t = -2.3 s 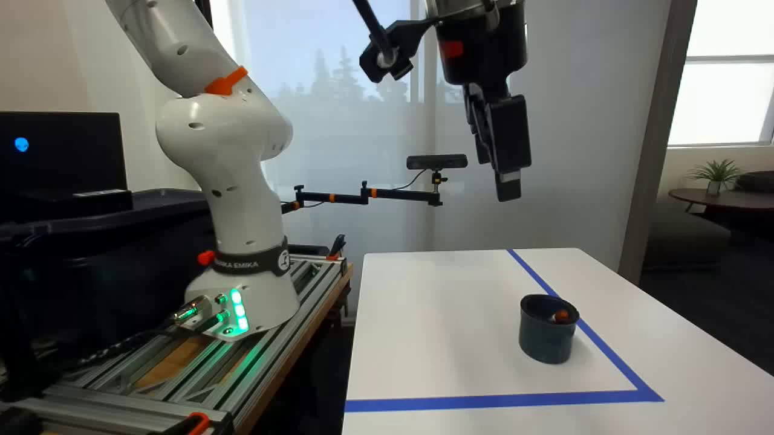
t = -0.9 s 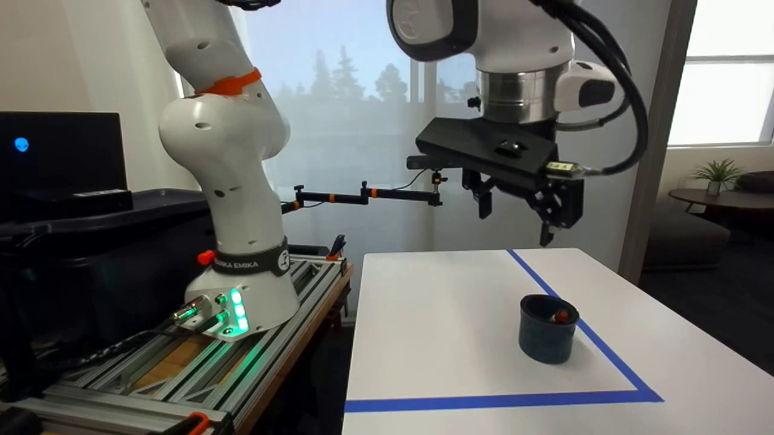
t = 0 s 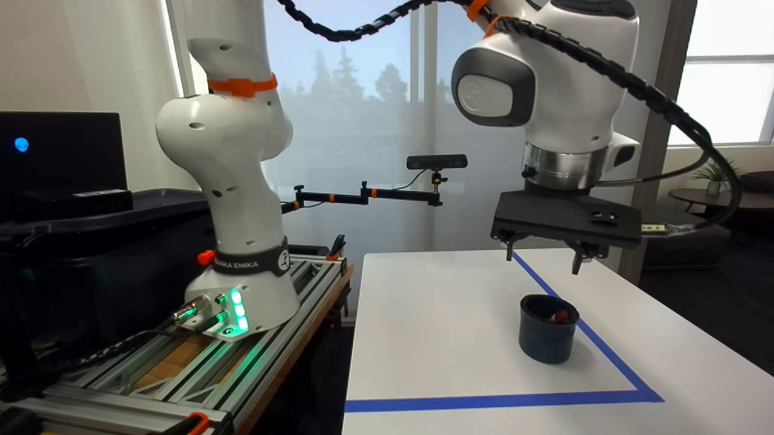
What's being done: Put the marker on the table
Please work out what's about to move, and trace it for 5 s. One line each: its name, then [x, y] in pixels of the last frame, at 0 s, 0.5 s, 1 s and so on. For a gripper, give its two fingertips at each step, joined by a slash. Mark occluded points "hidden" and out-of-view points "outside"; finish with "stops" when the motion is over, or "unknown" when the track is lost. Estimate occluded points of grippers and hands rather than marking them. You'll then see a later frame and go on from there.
gripper: [570, 270]/[510, 259] [587, 283]/[529, 277] [587, 276]/[533, 275] [577, 288]/[525, 286] [577, 291]/[526, 288] [576, 291]/[526, 291] [567, 297]/[530, 299] [573, 307]/[541, 309] [569, 310]/[548, 312] [564, 310]/[554, 311] [563, 314]/[548, 315]

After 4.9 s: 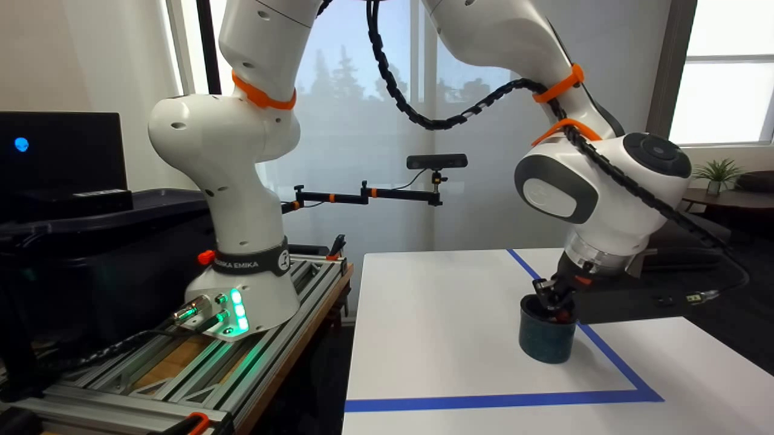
red-brown marker: [549, 325] [550, 318] [550, 311] [539, 283] [497, 283] [479, 310] [474, 334] [481, 343] [489, 349] [493, 350] [496, 348]
gripper: [564, 312]/[549, 314] [560, 314]/[551, 315] [564, 302]/[554, 303] [545, 277]/[535, 278] [501, 279]/[493, 281] [484, 306]/[476, 308] [483, 335]/[475, 337] [495, 350]/[488, 354] [504, 353]/[496, 359] [511, 327]/[488, 348] [513, 304]/[476, 321]

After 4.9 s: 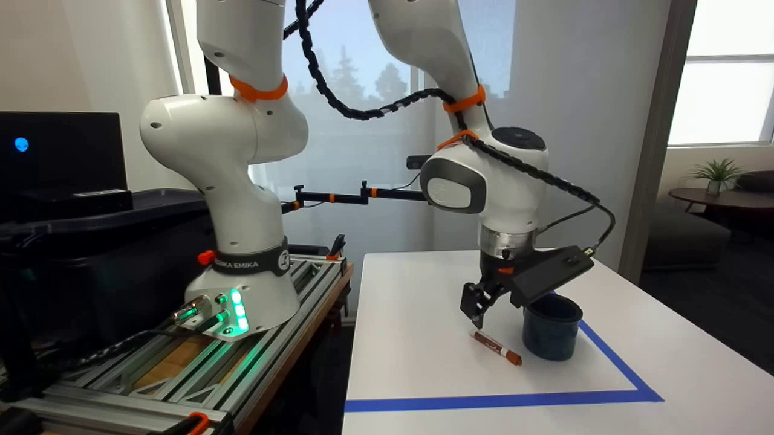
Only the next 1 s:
gripper: [512, 306]/[478, 325] [516, 298]/[471, 302] [516, 294]/[469, 284]

